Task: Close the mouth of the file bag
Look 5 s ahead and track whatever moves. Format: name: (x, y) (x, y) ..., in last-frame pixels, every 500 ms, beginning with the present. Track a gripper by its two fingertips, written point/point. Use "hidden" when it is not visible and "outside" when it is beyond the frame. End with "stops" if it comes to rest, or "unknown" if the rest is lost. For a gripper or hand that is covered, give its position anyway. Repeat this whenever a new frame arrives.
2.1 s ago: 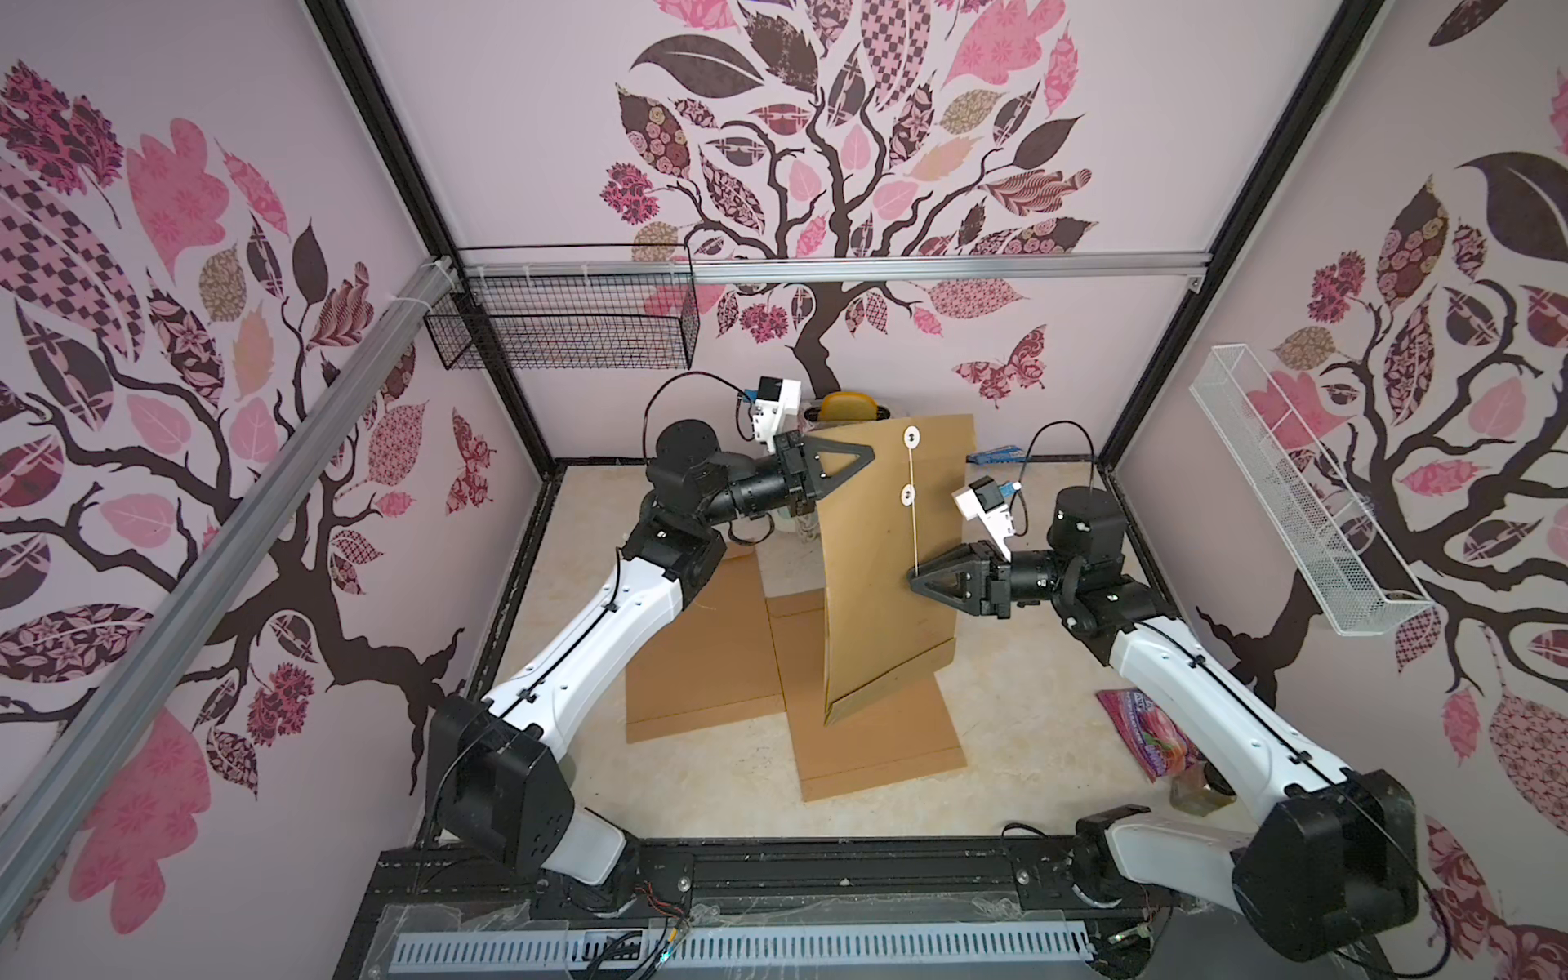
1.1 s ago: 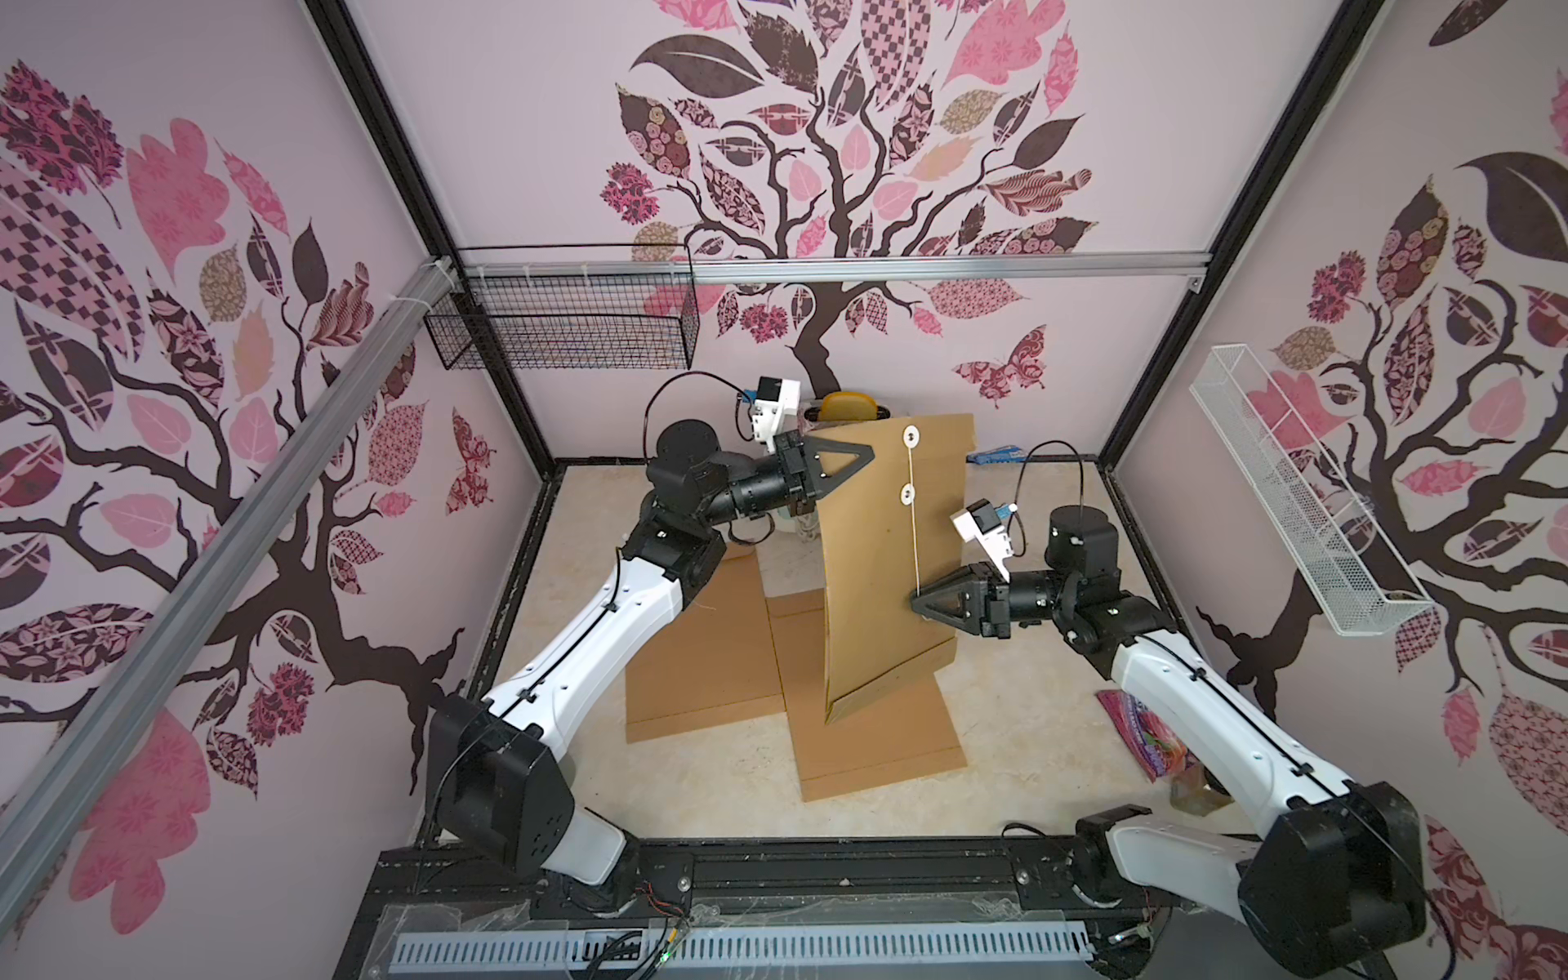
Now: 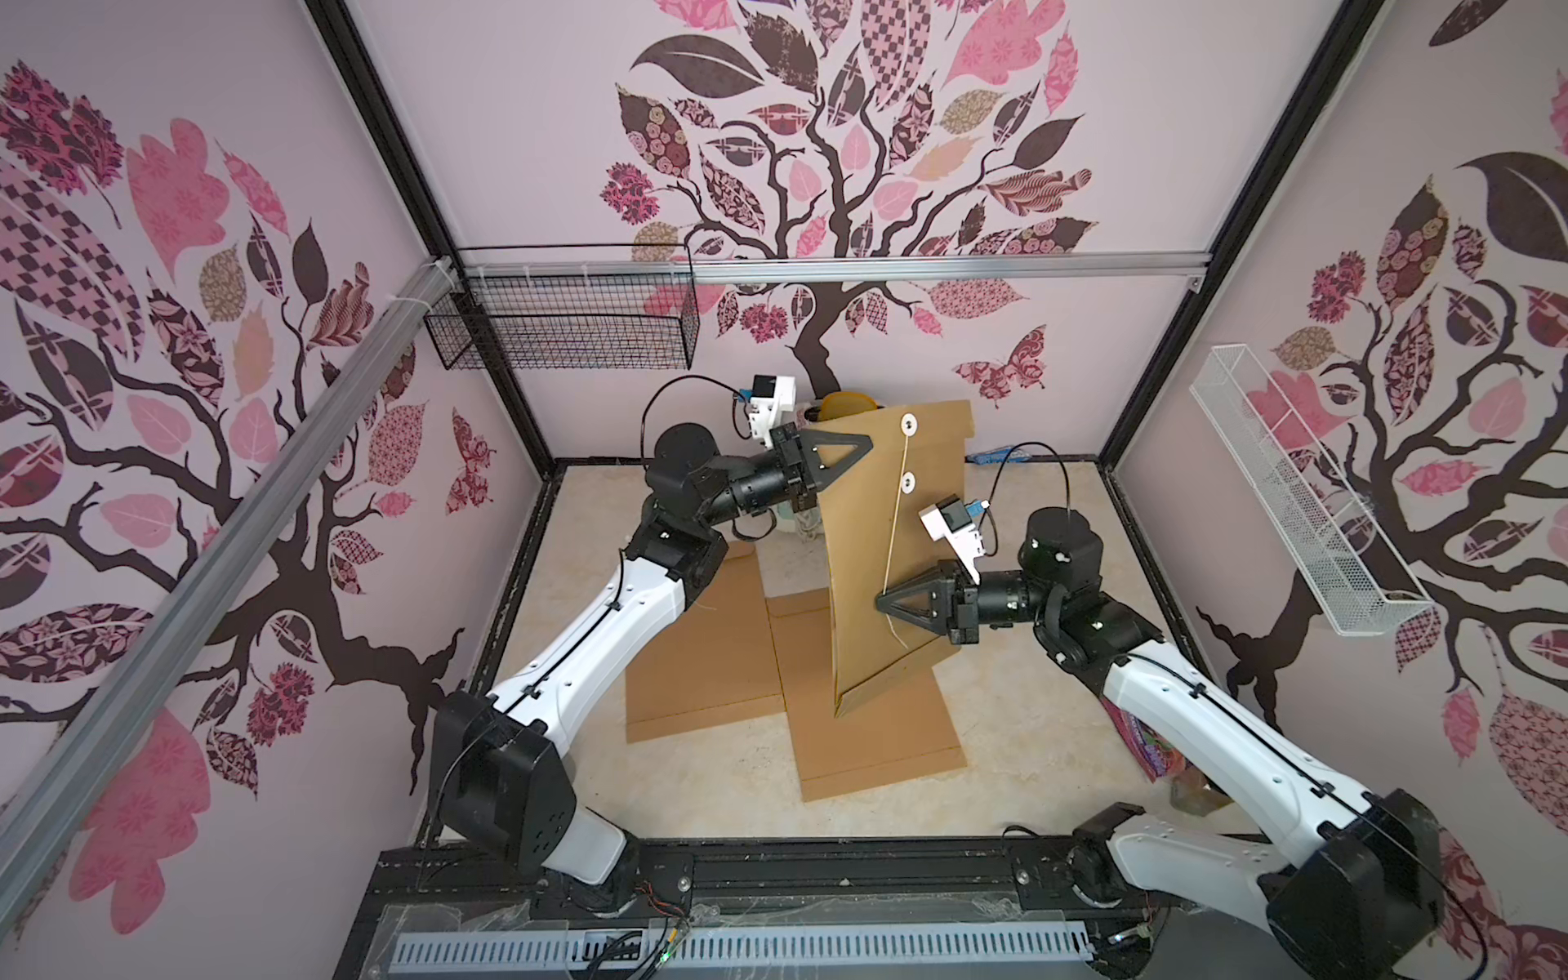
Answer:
brown paper file bag: (892, 546) (886, 538) (882, 534) (880, 533) (878, 530) (875, 527) (879, 533) (885, 551) (892, 561) (902, 572) (908, 576)
robot's left gripper: (869, 444)/(869, 443) (864, 438)/(864, 437) (864, 443)/(864, 442) (866, 444)/(866, 444) (865, 441)/(864, 440) (874, 446)/(874, 446) (873, 455)/(872, 454) (873, 465)/(873, 464) (875, 476)/(874, 475) stops
robot's right gripper: (877, 604)/(877, 603) (872, 597)/(872, 596) (869, 593)/(869, 593) (850, 602)/(850, 601) (855, 588)/(855, 588) (877, 575)/(877, 574) (900, 557)/(900, 556) (926, 519)/(926, 519) (934, 488)/(935, 488) stops

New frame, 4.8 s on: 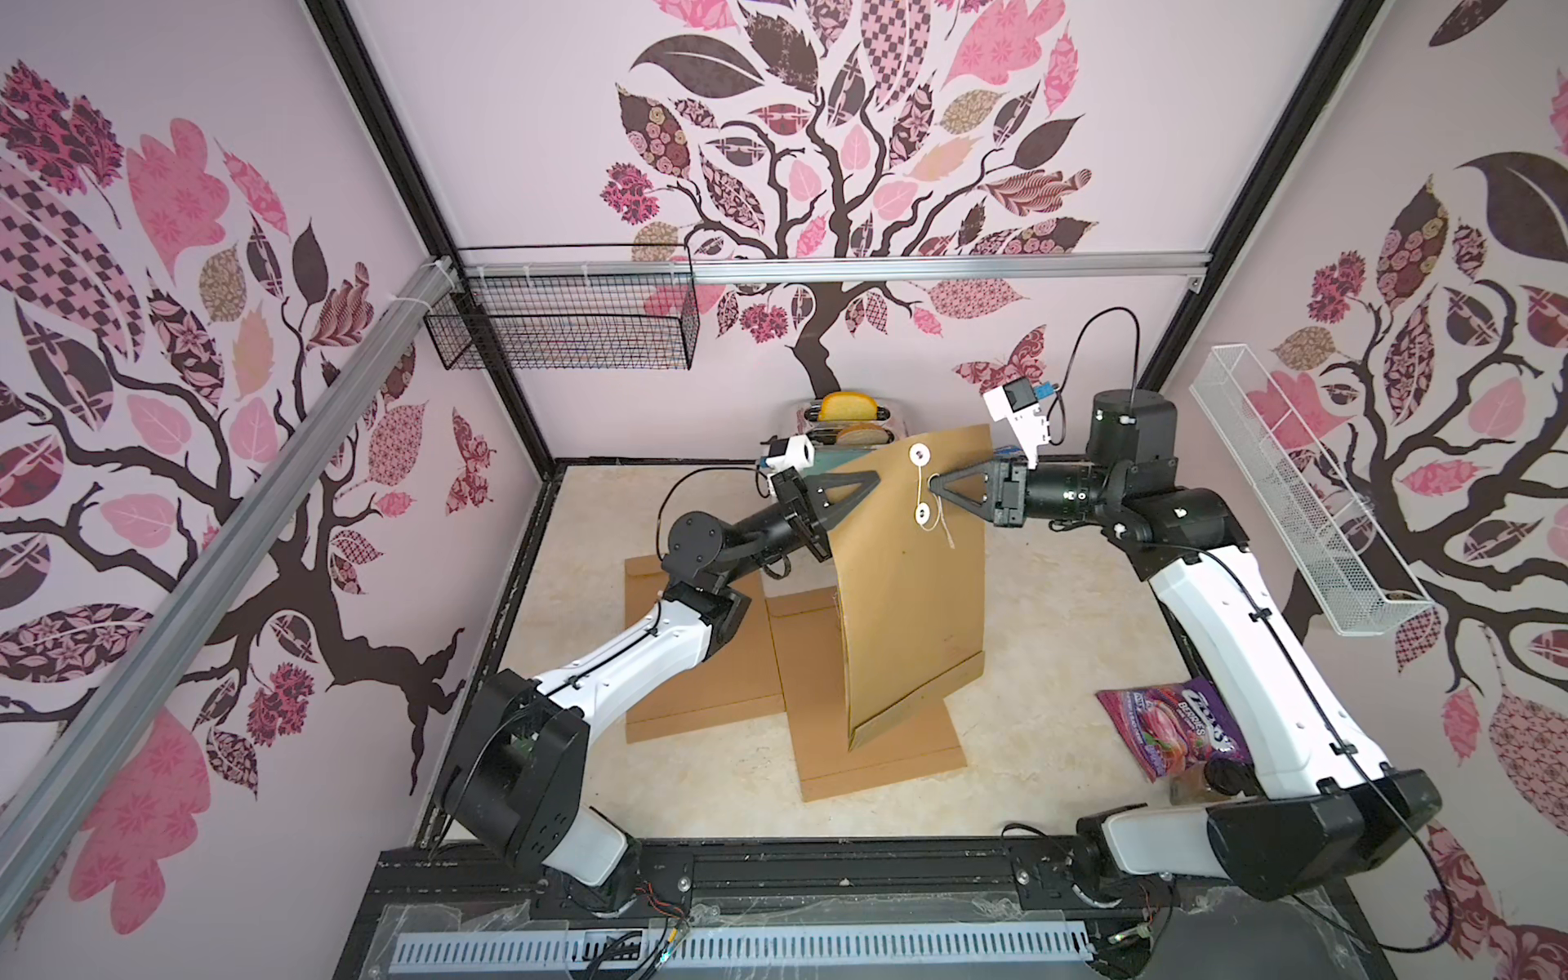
brown paper file bag: (909, 578) (906, 573) (911, 590) (907, 595) (918, 603) (923, 603) (926, 599) (928, 596) (922, 602) (920, 608) (926, 615)
robot's left gripper: (878, 480)/(878, 479) (868, 475)/(867, 474) (874, 487)/(873, 486) (879, 492)/(879, 491) (890, 498)/(890, 498) (892, 494)/(891, 493) (893, 495)/(892, 494) (888, 491)/(888, 490) (886, 497)/(886, 496) (896, 509)/(896, 508) (897, 509)/(897, 509)
robot's right gripper: (932, 484)/(932, 484) (934, 493)/(934, 492) (934, 478)/(934, 478) (930, 462)/(930, 462) (910, 476)/(910, 475) (918, 509)/(918, 509) (918, 502)/(918, 503) (915, 491)/(916, 491) (928, 496)/(928, 497) (930, 474)/(931, 474) (897, 503)/(898, 504)

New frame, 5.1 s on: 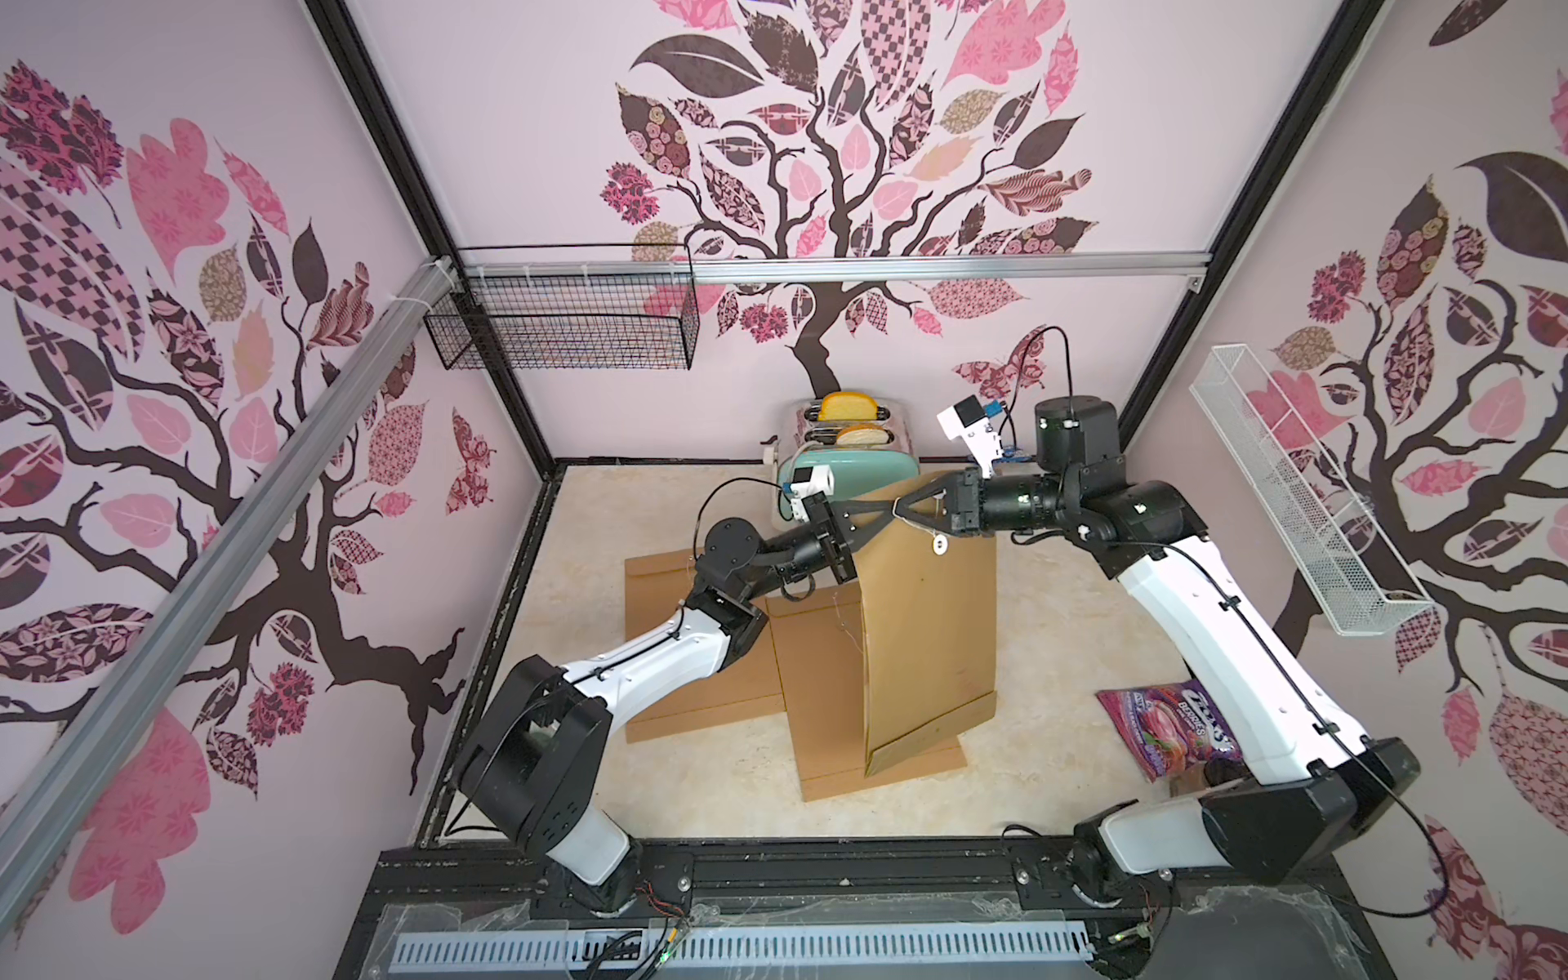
brown paper file bag: (929, 617) (920, 598) (925, 585) (920, 575) (906, 567) (902, 578) (910, 590) (922, 601) (922, 603) (923, 605) (911, 601)
robot's left gripper: (899, 509)/(899, 508) (899, 499)/(899, 498) (897, 486)/(897, 485) (894, 481)/(894, 480) (887, 473)/(887, 472) (881, 487)/(881, 486) (882, 492)/(882, 491) stops
robot's right gripper: (894, 508)/(894, 508) (897, 541)/(898, 541) (910, 560)/(910, 561) (916, 575)/(916, 575) (926, 570)/(926, 570) (947, 533)/(948, 533) (944, 513)/(945, 513) (947, 499)/(948, 499) stops

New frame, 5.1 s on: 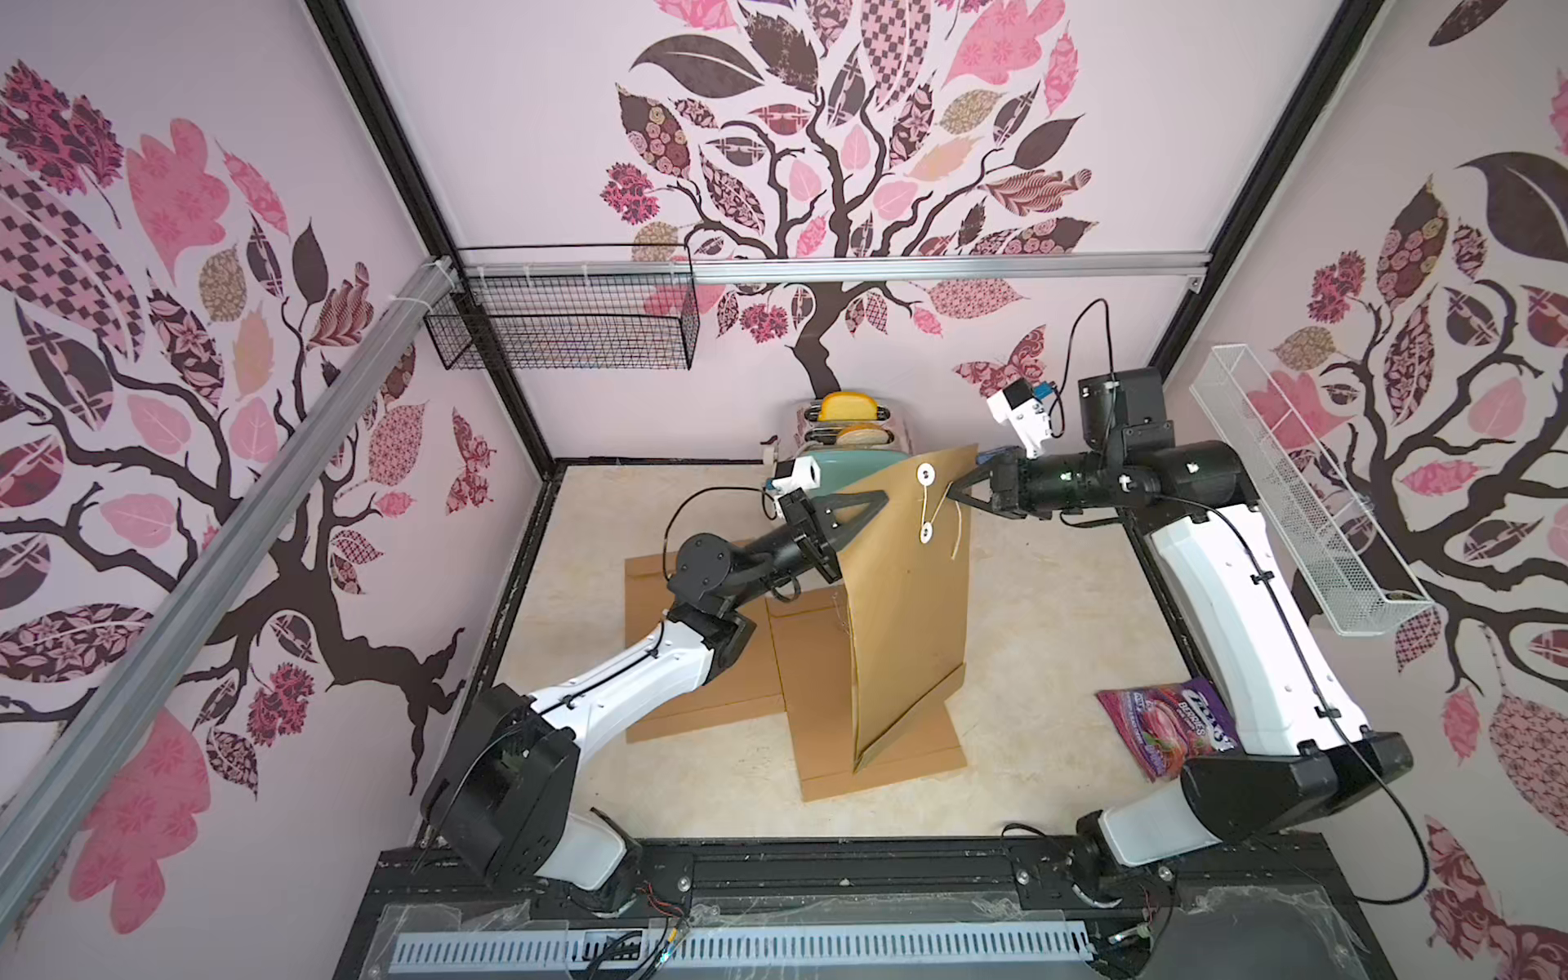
robot's right gripper: (949, 491)/(950, 491) (945, 491)/(946, 492) (936, 515)/(937, 515) (918, 533)/(919, 533) (910, 558)/(911, 558) (909, 565)/(909, 566) (913, 565)/(913, 566) (912, 554)/(912, 554) (909, 568)/(910, 568) (917, 572)/(918, 572) (918, 578)/(918, 578)

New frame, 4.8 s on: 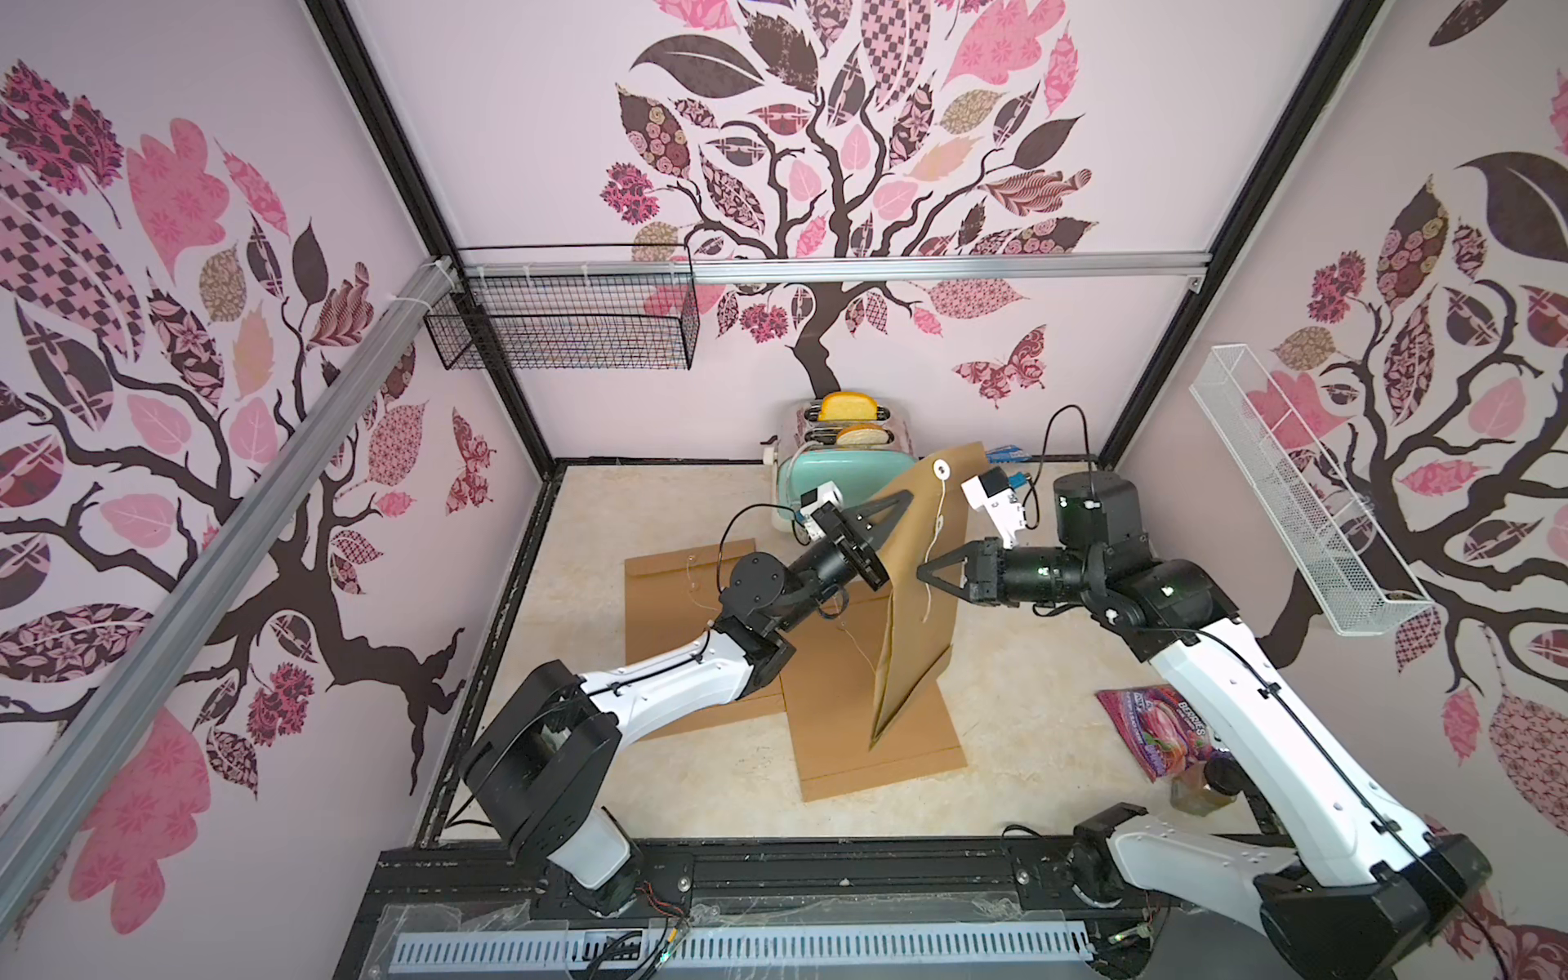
brown paper file bag: (921, 583) (919, 579) (919, 586) (915, 592) (919, 607) (928, 626) (937, 643) (934, 650) (925, 638) (917, 626) (907, 616)
robot's left gripper: (911, 497)/(911, 497) (913, 495)/(913, 494) (915, 503)/(914, 502) (909, 506)/(908, 505) (909, 515)/(908, 514) (912, 528)/(912, 527) (909, 531)/(909, 530) (911, 540)/(910, 539) (913, 538)/(913, 537) (913, 527)/(912, 526) (913, 525)/(913, 524)
robot's right gripper: (917, 573)/(918, 573) (918, 579)/(919, 579) (931, 573)/(932, 573) (940, 553)/(940, 553) (946, 540)/(947, 541) (964, 538)/(965, 538) (960, 550)/(961, 550) (958, 559)/(959, 559) (938, 566)/(938, 566) (936, 579)/(937, 579) (925, 580)/(925, 581)

